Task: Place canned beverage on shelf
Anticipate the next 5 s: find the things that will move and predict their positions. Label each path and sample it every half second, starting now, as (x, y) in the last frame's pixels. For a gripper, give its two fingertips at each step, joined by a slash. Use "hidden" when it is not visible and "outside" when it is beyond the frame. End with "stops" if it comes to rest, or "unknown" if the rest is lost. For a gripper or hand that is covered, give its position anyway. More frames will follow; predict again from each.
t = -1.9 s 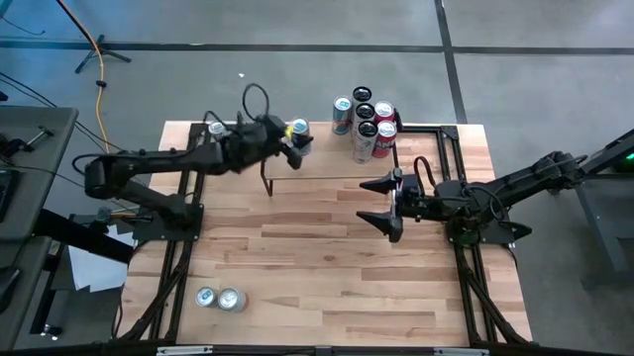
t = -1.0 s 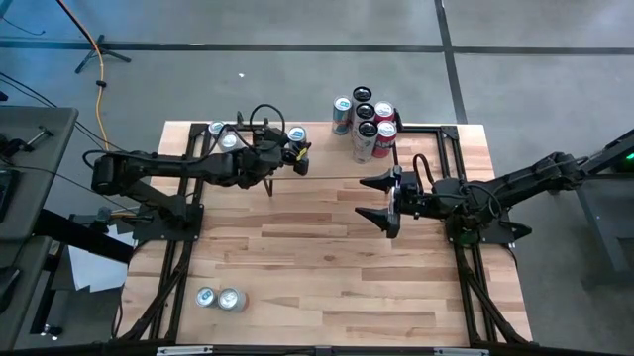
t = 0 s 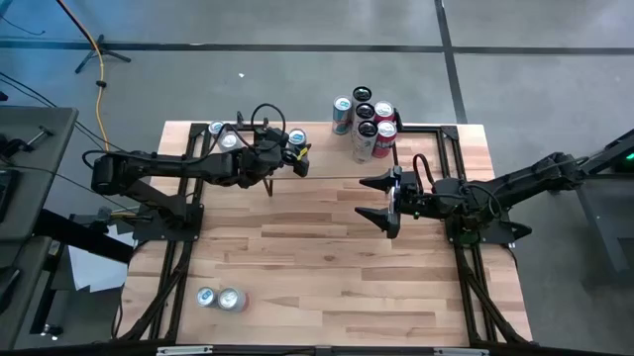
slim blue and silver can: (298, 147) (298, 147) (298, 147) (298, 147) (298, 147) (298, 147) (298, 147) (299, 147) (299, 147) (305, 146) (315, 143)
robot's left gripper: (294, 136)/(307, 144) (288, 128)/(309, 141) (289, 127)/(308, 142) (273, 116)/(286, 133) (279, 104)/(281, 125) (277, 129)/(277, 130) (277, 128)/(277, 128) (280, 134)/(280, 134) (286, 146)/(286, 146) (294, 149)/(294, 149) (307, 148)/(307, 148)
robot's right gripper: (355, 208)/(359, 183) (355, 208)/(359, 183) (355, 211)/(358, 185) (355, 211)/(358, 185) (363, 208)/(359, 182) (373, 199)/(366, 172) (374, 197)/(365, 174) (357, 195)/(353, 176) (358, 191)/(359, 190) (366, 197)/(366, 197) (366, 199)/(366, 199)

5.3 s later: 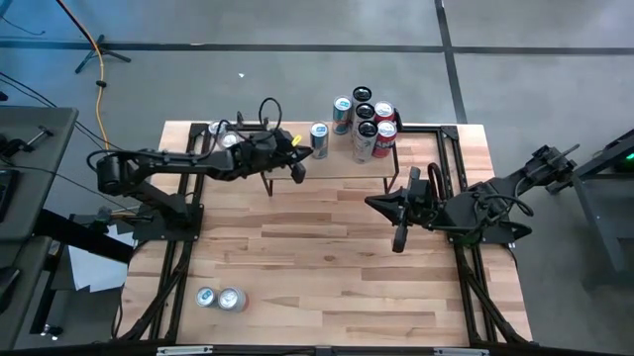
slim blue and silver can: (319, 140) (324, 140) (331, 141) (341, 141) stops
robot's left gripper: (311, 150)/(311, 150) (307, 133)/(307, 133) (320, 139)/(320, 139) (329, 132)/(329, 132) (314, 143)/(314, 143) (314, 183)/(314, 183) (333, 188)/(333, 188) (332, 165)/(332, 165) (334, 167)/(334, 167) (335, 167)/(335, 167) (335, 153)/(335, 153)
robot's right gripper: (366, 200)/(366, 200) (366, 201)/(366, 201) (367, 201)/(367, 201) (368, 199)/(368, 199) (371, 197)/(371, 197) (375, 193)/(375, 193) (378, 180)/(378, 180) stops

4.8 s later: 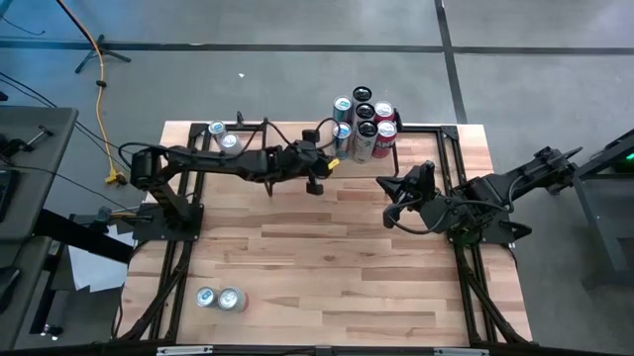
robot's left gripper: (333, 157)/(333, 157) (337, 146)/(337, 146) (330, 135)/(330, 135) (344, 149)/(344, 149) (346, 142)/(346, 142) (344, 143)/(344, 143) (291, 179)/(291, 179) (257, 185)/(257, 185) (258, 185)/(258, 185) (257, 180)/(257, 181) (255, 164)/(256, 187)
robot's right gripper: (377, 178)/(377, 178) (377, 178)/(377, 178) (377, 178)/(377, 178) (378, 177)/(378, 177) (378, 178)/(378, 178) (377, 178)/(377, 178) (377, 178)/(377, 178) (372, 184)/(372, 184) (368, 187)/(368, 187) (365, 190)/(365, 190) (364, 191)/(364, 191)

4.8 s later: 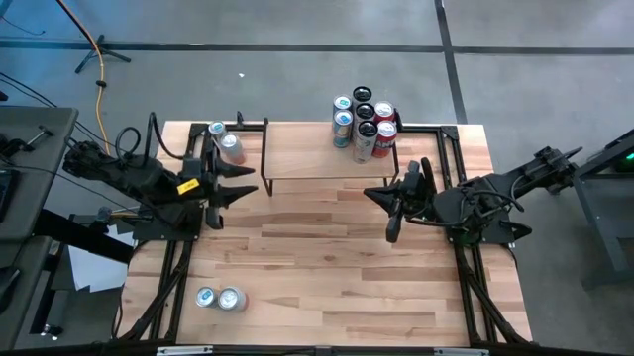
slim blue and silver can: (209, 298) (209, 298) (209, 298) (209, 298) (209, 298) (209, 298) (206, 291) (203, 284) (230, 222) (276, 197) (289, 188)
robot's left gripper: (256, 172)/(256, 184) (256, 157)/(259, 186) (246, 210)/(243, 237) (204, 279)/(200, 310) (202, 274)/(200, 303) (207, 278)/(207, 305) (209, 282)/(209, 301) (200, 267)/(201, 282) (221, 212)/(227, 223) (268, 190)/(273, 202) (280, 180)/(284, 192)
robot's right gripper: (364, 191)/(364, 191) (365, 191)/(365, 191) (365, 192)/(365, 192) (368, 189)/(368, 189) (368, 189)/(368, 189) (368, 189)/(368, 189) (368, 189)/(368, 189) (368, 187)/(368, 187) (366, 189)/(366, 189) (364, 190)/(366, 186) (338, 209)/(344, 185)

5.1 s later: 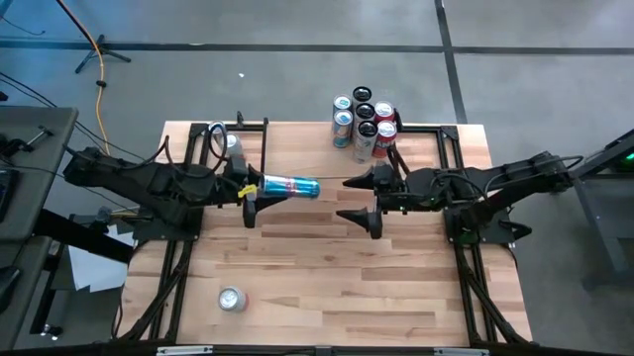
slim blue and silver can: (290, 187) (288, 174) (285, 161) stops
robot's left gripper: (280, 180)/(284, 192) (281, 157)/(287, 170) (276, 147)/(283, 158) (280, 149)/(285, 161) (280, 149)/(286, 163) (281, 149)/(286, 163) (278, 143)/(286, 163) (280, 140)/(289, 166) (264, 127)/(274, 155) (265, 177)/(272, 201) (269, 163)/(283, 187)

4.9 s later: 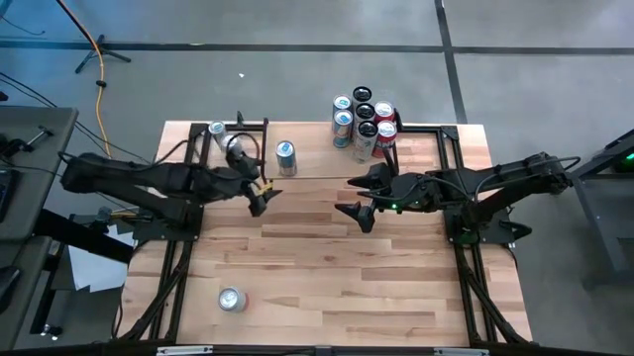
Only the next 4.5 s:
slim blue and silver can: (286, 158) (286, 158) (286, 158) (289, 158) (294, 159) (301, 158) (308, 157) (315, 155) stops
robot's left gripper: (266, 163)/(279, 188) (265, 153)/(288, 166) (277, 154)/(301, 162) (284, 152)/(306, 160) (290, 153)/(299, 158) (304, 148)/(306, 159) (318, 149)/(319, 160) (318, 147)/(320, 159) stops

